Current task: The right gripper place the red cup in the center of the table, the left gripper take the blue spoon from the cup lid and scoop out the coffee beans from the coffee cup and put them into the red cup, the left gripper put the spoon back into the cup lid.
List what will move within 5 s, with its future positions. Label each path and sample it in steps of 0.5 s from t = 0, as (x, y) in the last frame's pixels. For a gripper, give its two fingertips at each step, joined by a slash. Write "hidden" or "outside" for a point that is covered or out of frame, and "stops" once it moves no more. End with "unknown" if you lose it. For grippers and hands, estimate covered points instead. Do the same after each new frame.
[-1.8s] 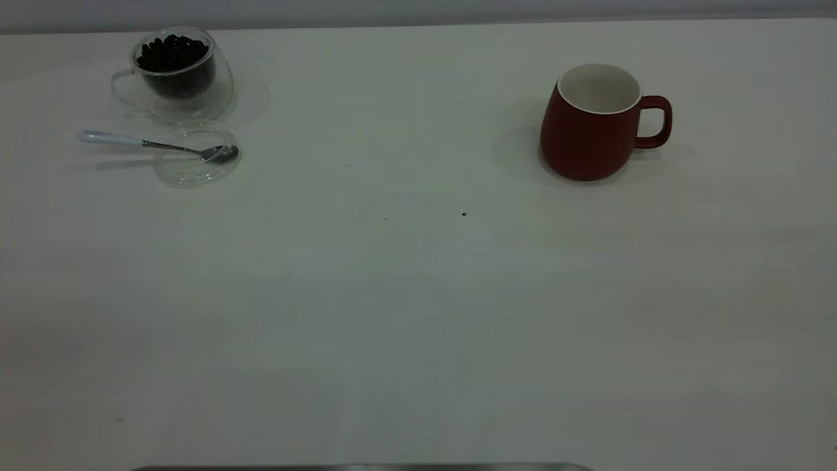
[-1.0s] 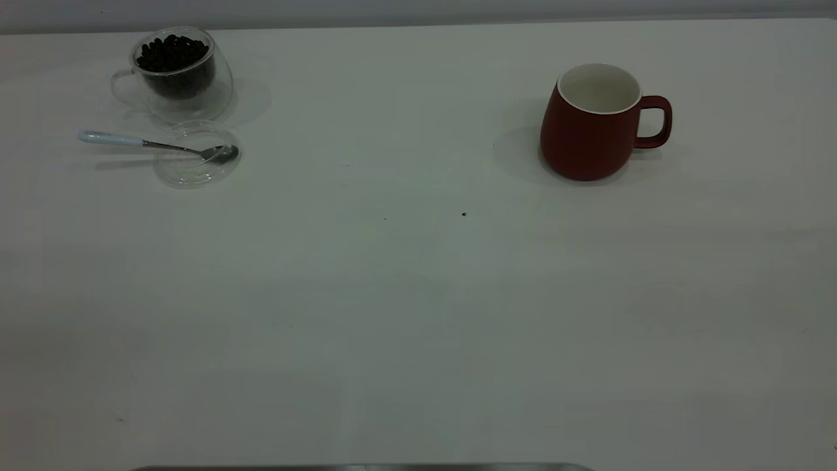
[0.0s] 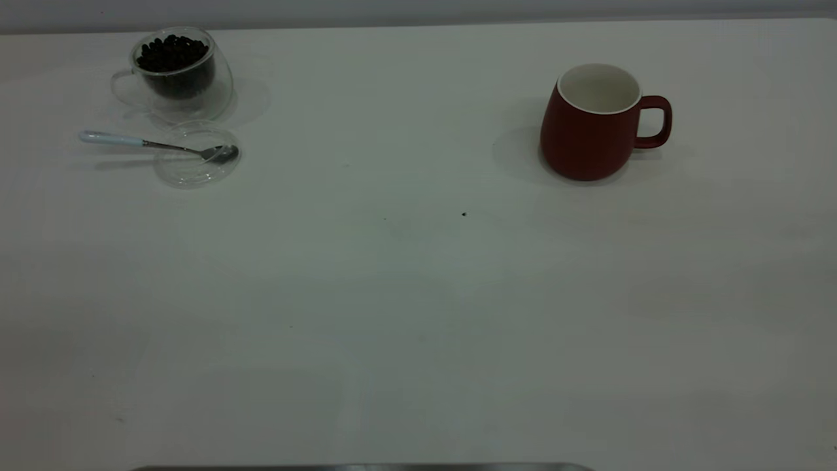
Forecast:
red cup: (600, 122) (600, 122) (600, 122) (600, 122) (600, 122) (600, 122) (600, 121) (592, 120) (564, 124) (521, 134) (476, 146)
robot's right gripper: outside outside outside (783, 112)/(801, 71) (737, 132)/(746, 94) (709, 121)/(712, 81) (675, 128)/(676, 88) (645, 127)/(645, 86) (613, 132)/(612, 90) (568, 141)/(567, 99) (515, 152)/(517, 110)

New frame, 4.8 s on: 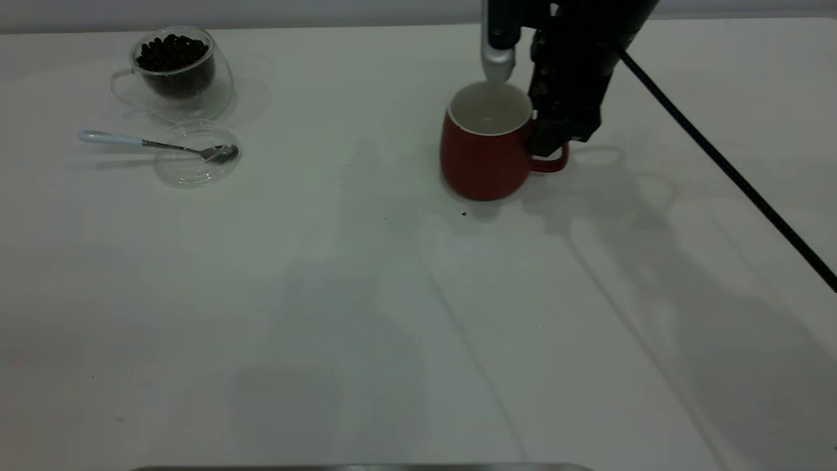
red cup: (498, 140) (452, 153) (441, 150) stops
robot's right gripper: (539, 147)/(540, 105) (489, 154)/(493, 112) (501, 78)/(513, 39) outside outside outside outside outside stops

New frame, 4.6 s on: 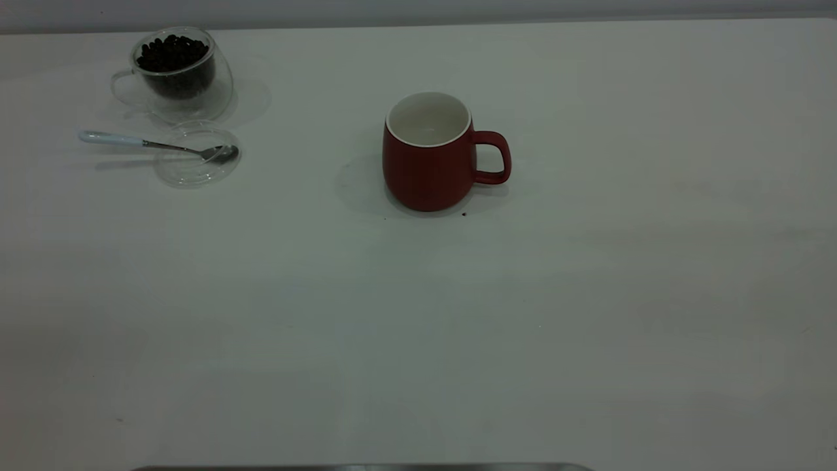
blue-handled spoon: (161, 145) (161, 145) (161, 145) (161, 145) (161, 145) (161, 145) (161, 145) (161, 145) (162, 145) (164, 144) (183, 143)
clear glass lid: (197, 156) (197, 156) (197, 156) (197, 156) (197, 156) (197, 156) (197, 156) (197, 156) (198, 156) (202, 156) (219, 154)
robot's left gripper: outside outside outside outside outside outside/(6, 75) (25, 139)/(40, 114) (58, 148)/(70, 122) (87, 148)/(96, 119) (101, 140)/(110, 110) (122, 138)/(131, 109)

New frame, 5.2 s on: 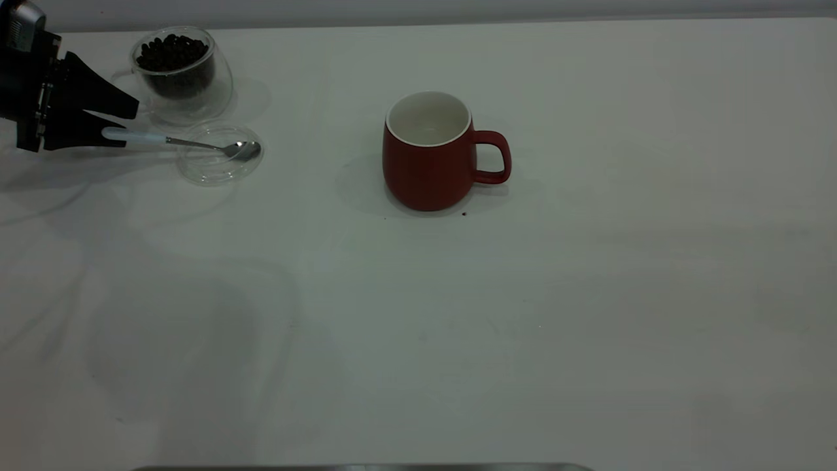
blue-handled spoon: (183, 143) (184, 143) (185, 143) (189, 137) (192, 129) (194, 120) (185, 104) (167, 81) (148, 58) (123, 34) (99, 10)
clear glass lid: (220, 154) (220, 154) (222, 154) (225, 154) (232, 153) stops
robot's left gripper: (122, 138)/(131, 109) (121, 138)/(131, 110) (129, 142)/(140, 114) (138, 130)/(143, 116) (143, 114)/(145, 105) (145, 102)/(147, 94) (118, 107)/(120, 99) (88, 66)/(90, 57) (104, 32)/(107, 22) outside outside

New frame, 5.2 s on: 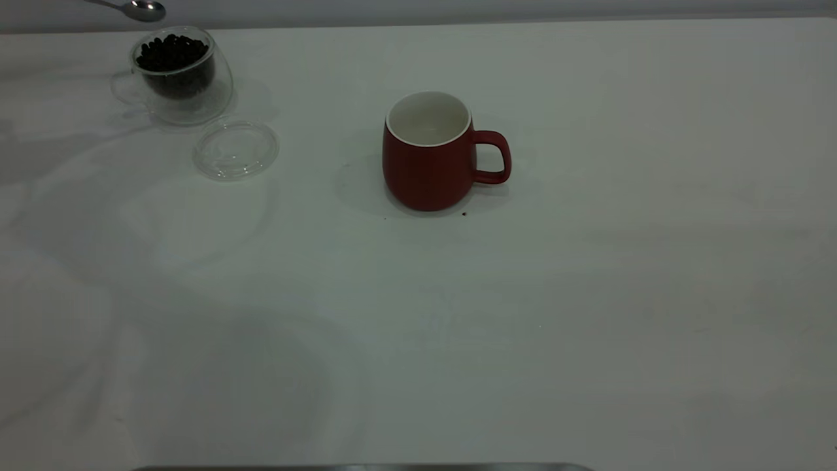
blue-handled spoon: (89, 0) (96, 10) (107, 33) (117, 39) (126, 58) (111, 53) (102, 46) (91, 33) (89, 28) (92, 26) (96, 25)
spoonful of coffee beans: (174, 56) (174, 56) (174, 56) (174, 57) (177, 59) (172, 57) (168, 50) (162, 38) (163, 33) (168, 30) (173, 28)
robot's left gripper: outside outside (56, 20)/(60, 14) (69, 31)/(72, 23) (75, 52)/(78, 43) (54, 51)/(56, 41) (57, 46)/(59, 36) (38, 32)/(38, 22) (27, 26)/(26, 15) (24, 21)/(22, 9) (30, 25)/(29, 13)

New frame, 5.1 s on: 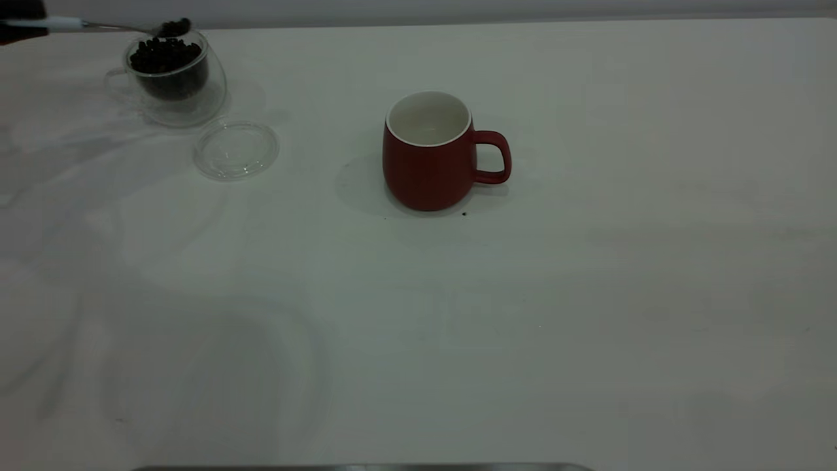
blue-handled spoon: (97, 25) (195, 29) (265, 35) (317, 44) (364, 56) (361, 59) (364, 67) (374, 70) (341, 73) (261, 76) (181, 80)
spoonful of coffee beans: (174, 27) (268, 36) (337, 48) (389, 59) (435, 75) (429, 80) (424, 86) hidden hidden hidden hidden
robot's left gripper: (41, 25)/(39, 14) (142, 22)/(142, 11) (216, 26)/(216, 15) (257, 31)/(259, 20) (303, 39)/(305, 29) (303, 41)/(305, 32) (312, 46)/(314, 40) (319, 45)/(321, 43) (323, 39)/(324, 37) (225, 21)/(226, 12) (108, 25)/(108, 15)

